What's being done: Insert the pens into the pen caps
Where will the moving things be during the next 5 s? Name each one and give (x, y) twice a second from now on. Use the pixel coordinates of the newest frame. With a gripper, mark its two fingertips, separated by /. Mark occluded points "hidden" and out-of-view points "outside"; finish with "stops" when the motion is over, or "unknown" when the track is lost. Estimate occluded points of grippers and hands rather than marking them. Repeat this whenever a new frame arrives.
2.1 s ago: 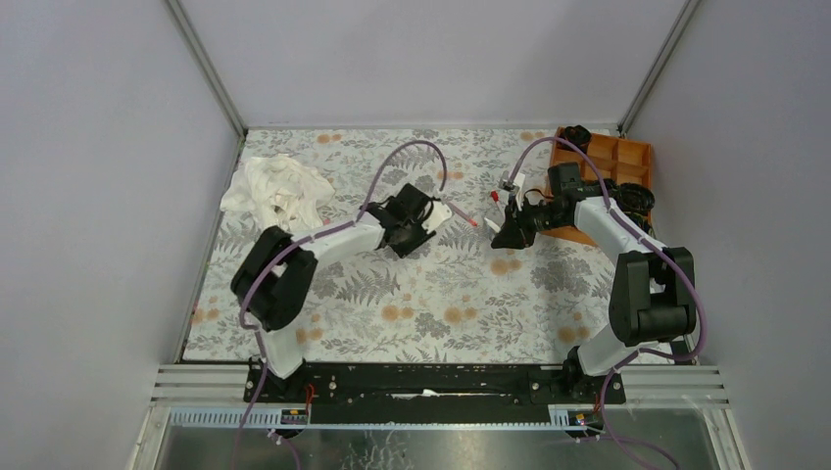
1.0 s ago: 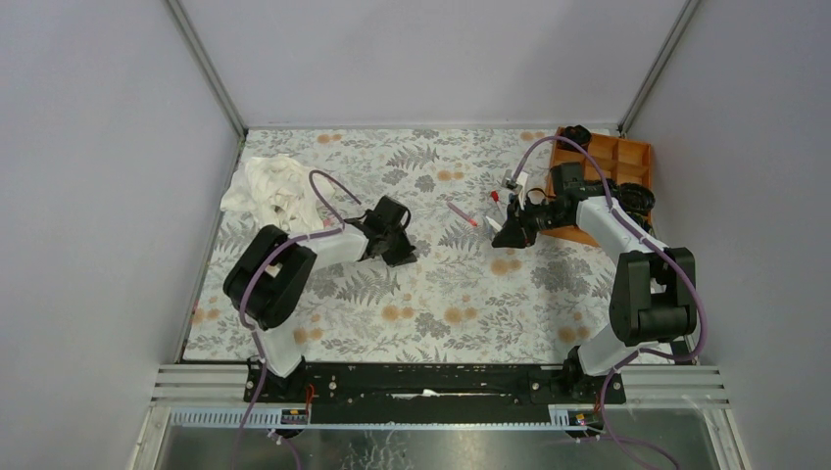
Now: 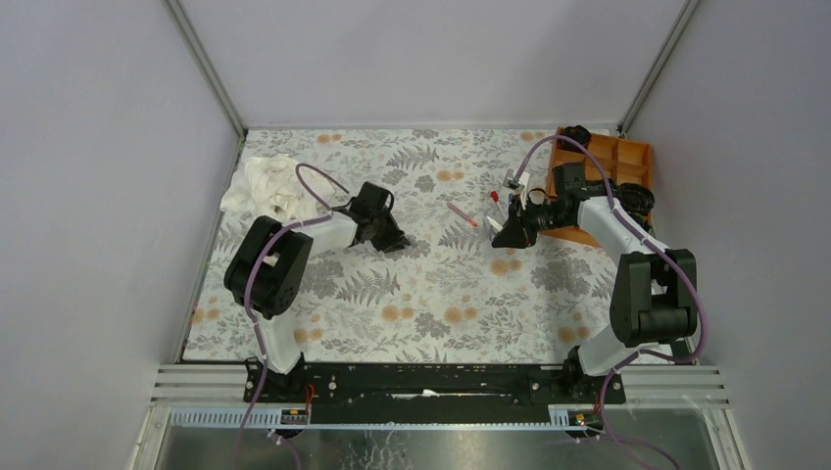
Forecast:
white pen: (501, 232) (501, 232) (502, 232) (502, 231) (504, 230) (505, 229) (506, 229) (506, 229) (506, 229) (495, 236) (460, 257)
robot's left gripper: (404, 245)/(408, 242) (409, 241)/(413, 237) (402, 246)/(409, 240) (402, 234)/(416, 224) (401, 243)/(414, 235) (408, 245)/(415, 241) (394, 243)/(401, 239) (388, 236)/(399, 235) (392, 231)/(397, 231) (395, 230)/(395, 230) (407, 229)/(407, 229)
robot's right gripper: (493, 244)/(493, 241) (492, 243)/(492, 241) (491, 243)/(492, 241) (491, 243)/(492, 241) (491, 242)/(492, 239) (494, 240)/(495, 237) (494, 239)/(494, 237) (494, 239)/(495, 236) (494, 239)/(495, 236) (493, 239)/(493, 236) (450, 273)/(450, 271)

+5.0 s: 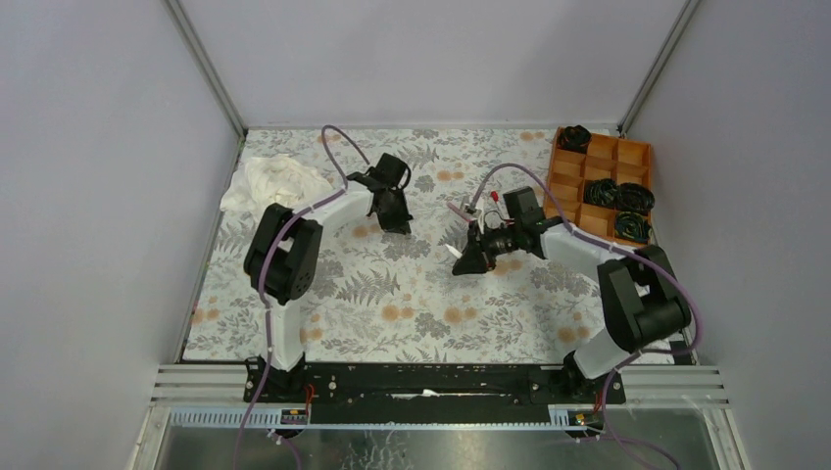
white pen: (461, 257) (447, 262) (440, 265) stops
robot's left gripper: (406, 229)/(406, 229) (416, 235)/(416, 235) stops
robot's right gripper: (452, 271)/(453, 269) (436, 275)/(437, 274) (430, 278)/(432, 278) stops

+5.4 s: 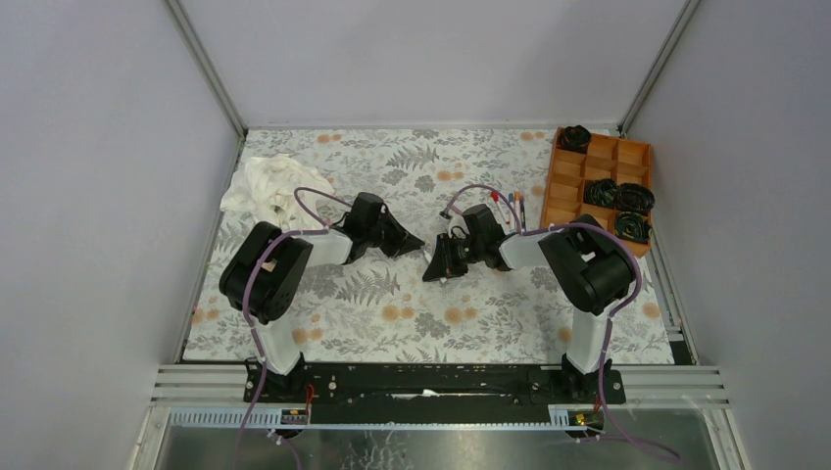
white pen: (434, 265) (436, 265) (439, 265) (445, 243) (467, 218) (479, 218) (480, 221) (479, 221) (477, 218) (477, 202) (487, 207)
grey pen cap: (425, 248) (427, 249) (430, 249) (431, 223) (451, 197) (463, 195) (465, 198) (464, 197) (465, 195) (467, 180) (479, 185)
robot's left gripper: (423, 241)/(423, 241) (423, 246)/(423, 246) (431, 242)/(431, 242) (403, 207)/(412, 206) (410, 189)/(426, 216) (442, 177)/(446, 215) (465, 182)/(465, 210) (467, 182)/(468, 202) (472, 190)/(472, 190) (473, 171)/(473, 171) (489, 179)/(489, 179)
robot's right gripper: (424, 279)/(426, 279) (424, 279)/(426, 280) (428, 278)/(430, 278) (432, 253)/(433, 251) (447, 227)/(446, 224) (457, 230)/(455, 227) (457, 234)/(456, 231) (457, 234)/(455, 231) (456, 233)/(454, 229) (455, 212)/(455, 209) (464, 220)/(463, 217)

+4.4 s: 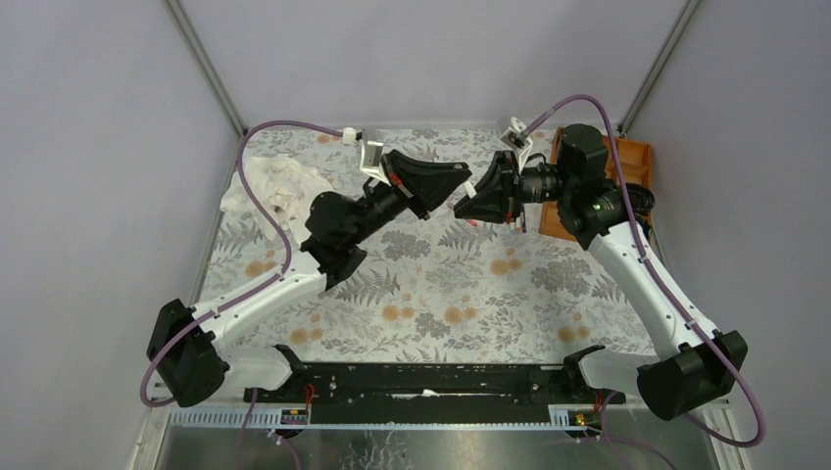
white pen: (475, 201) (487, 206) (491, 213) (494, 218) (496, 223) (497, 232) (495, 221) stops
grey pen cap: (465, 179) (479, 184) (482, 190) (483, 195) (483, 200) (486, 211) (484, 196) (484, 186) (484, 189) (483, 190) hidden
robot's left gripper: (471, 170)/(471, 170) (489, 177)/(489, 177) (489, 188)/(489, 188) (500, 192)/(500, 192) (492, 207)/(492, 207) (493, 212)/(493, 212) (491, 211)/(493, 213) (477, 214)/(488, 233) (471, 200)/(484, 218) (488, 177)/(496, 194) (493, 173)/(500, 185)
robot's right gripper: (454, 211)/(454, 208) (463, 218)/(462, 215) (466, 226)/(466, 223) (471, 227)/(471, 225) (473, 230)/(472, 227) (475, 239)/(475, 237) (471, 231)/(471, 228) stops

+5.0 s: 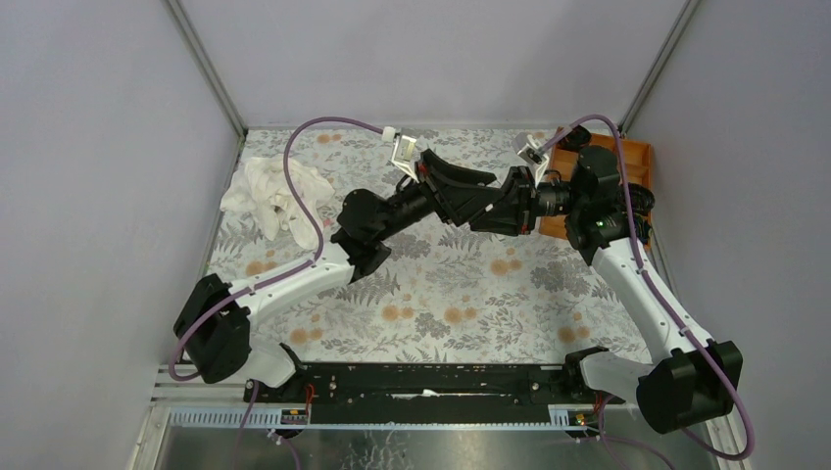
white pen: (495, 216) (493, 216) (495, 215) (497, 215) (500, 219) (503, 228) (506, 238) (507, 238) (508, 223) (518, 221) (529, 218)
grey pen cap: hidden (483, 193) (484, 193) (485, 194) (488, 198) (492, 208) (495, 218) (498, 218) (500, 201) hidden hidden
robot's left gripper: (493, 172)/(500, 184) (498, 170)/(498, 171) (494, 170)/(494, 170) (497, 168)/(497, 168) (497, 175)/(497, 175) (506, 186)/(507, 186) (517, 201)/(517, 201) (508, 204)/(511, 203) (478, 223)/(496, 223) (427, 229)/(452, 242) (401, 247)/(429, 258)
robot's right gripper: (469, 225)/(469, 222) (469, 226)/(468, 223) (468, 224)/(468, 221) (475, 220)/(475, 217) (477, 224)/(477, 222) (486, 232)/(487, 230) (496, 242)/(498, 240) (484, 245)/(485, 243) (478, 231)/(478, 228) (481, 223)/(482, 220) (518, 211)/(521, 210)

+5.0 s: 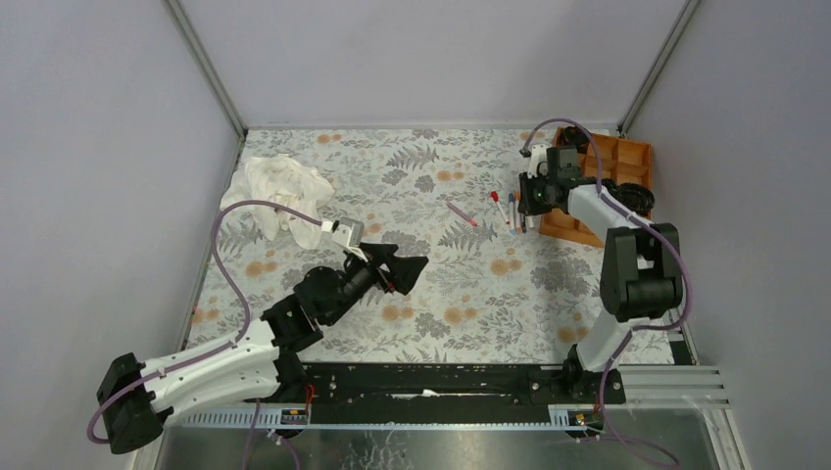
pink pen cap: hidden (327, 222) hidden (327, 222) (327, 222) (327, 222) hidden hidden hidden hidden (412, 244)
robot's left gripper: (400, 247)/(428, 258) (393, 247)/(420, 256) (391, 244)/(420, 253) (360, 193)/(393, 195) (333, 206)/(354, 209) (324, 220)/(338, 224) (317, 224)/(328, 226) (329, 225)/(330, 225) (409, 261)/(409, 262) (408, 251)/(415, 262) (389, 225)/(404, 235)
robot's right gripper: (520, 210)/(523, 209) (525, 210)/(532, 210) (523, 209)/(536, 207) (499, 207)/(507, 197) (494, 216)/(499, 206) (494, 217)/(498, 207) (494, 218)/(498, 208) (494, 219)/(498, 210) (494, 223)/(497, 212) (496, 227)/(499, 214) (477, 237)/(481, 219)

